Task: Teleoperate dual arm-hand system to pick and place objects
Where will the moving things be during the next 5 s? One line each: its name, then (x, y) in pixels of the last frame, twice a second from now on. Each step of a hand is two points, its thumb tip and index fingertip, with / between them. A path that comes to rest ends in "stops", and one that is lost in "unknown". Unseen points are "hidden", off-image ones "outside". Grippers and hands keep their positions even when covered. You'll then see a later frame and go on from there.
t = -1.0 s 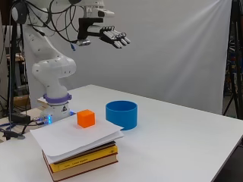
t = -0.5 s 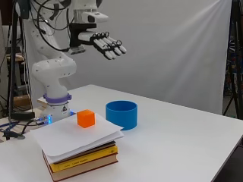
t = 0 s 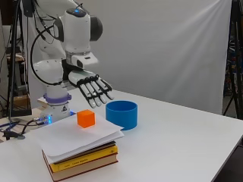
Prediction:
orange cube: (86, 118) (86, 119) (108, 91) (129, 72) (131, 81) (128, 94) (123, 111) (122, 115) stops
five-fingered robot hand: (100, 96)/(112, 99) (87, 113)/(96, 119) (106, 89)/(116, 91) (126, 72)/(138, 72) (128, 81)/(139, 82) (125, 94)/(135, 96) (132, 97)/(145, 97) (138, 78)/(150, 76) (126, 54)/(136, 56) (124, 46)/(134, 41) (126, 46)/(136, 36)

